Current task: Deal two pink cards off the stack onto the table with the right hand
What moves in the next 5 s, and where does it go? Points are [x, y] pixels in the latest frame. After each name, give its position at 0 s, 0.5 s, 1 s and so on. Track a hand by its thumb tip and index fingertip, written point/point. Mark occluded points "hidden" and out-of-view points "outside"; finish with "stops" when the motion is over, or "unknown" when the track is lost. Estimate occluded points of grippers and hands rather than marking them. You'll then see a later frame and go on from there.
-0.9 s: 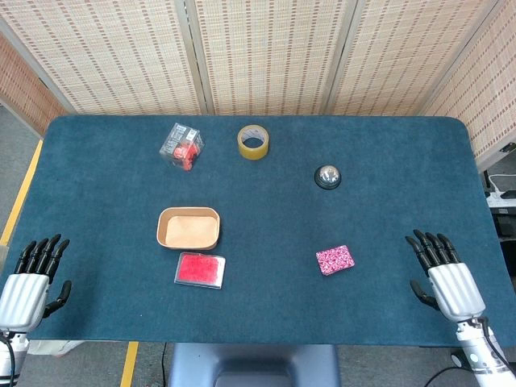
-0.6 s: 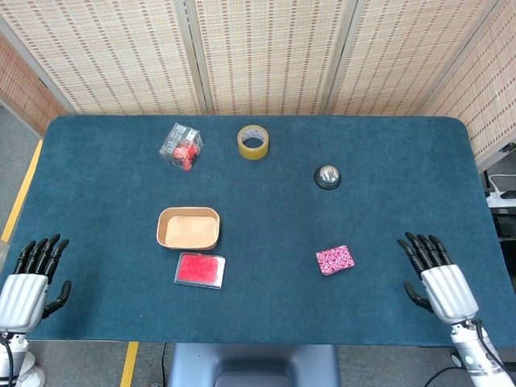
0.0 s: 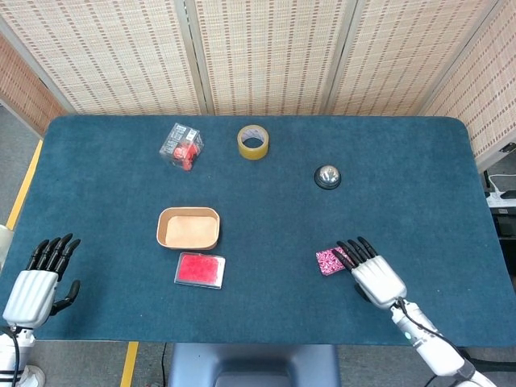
pink patterned card: [335, 260] [335, 260] [335, 260] [335, 260] [335, 260] [335, 261] [330, 259] [307, 265] [281, 278] stops
left hand: [77, 281]/[79, 240] [74, 282]/[75, 240] [74, 283]/[76, 242] [76, 284]/[79, 242] [78, 285]/[81, 243] [79, 285]/[81, 244] [80, 286]/[82, 244] [80, 286]/[82, 244] [78, 287]/[81, 245] [79, 288]/[82, 246] [84, 288]/[88, 247]
right hand: [356, 285]/[333, 251] [338, 274]/[319, 242] [338, 272]/[321, 245] [339, 272]/[325, 246] [339, 272]/[326, 247] [339, 271]/[326, 246] [334, 271]/[321, 245] [313, 276]/[297, 251] [290, 288]/[272, 263] [303, 282]/[285, 250] [342, 274]/[324, 244]

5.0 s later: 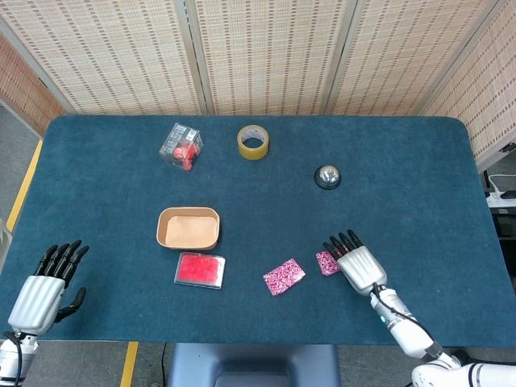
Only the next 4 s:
pink patterned card: [335, 260] [335, 260] [335, 261] [335, 261] [335, 261] [323, 254] [297, 241] stops
right hand: [342, 274]/[324, 244] [339, 272]/[322, 245] [339, 273]/[324, 249] [338, 273]/[323, 248] [338, 272]/[322, 248] [327, 266]/[310, 241] [299, 253]/[285, 229] [297, 252]/[282, 219] [367, 283]/[356, 244]

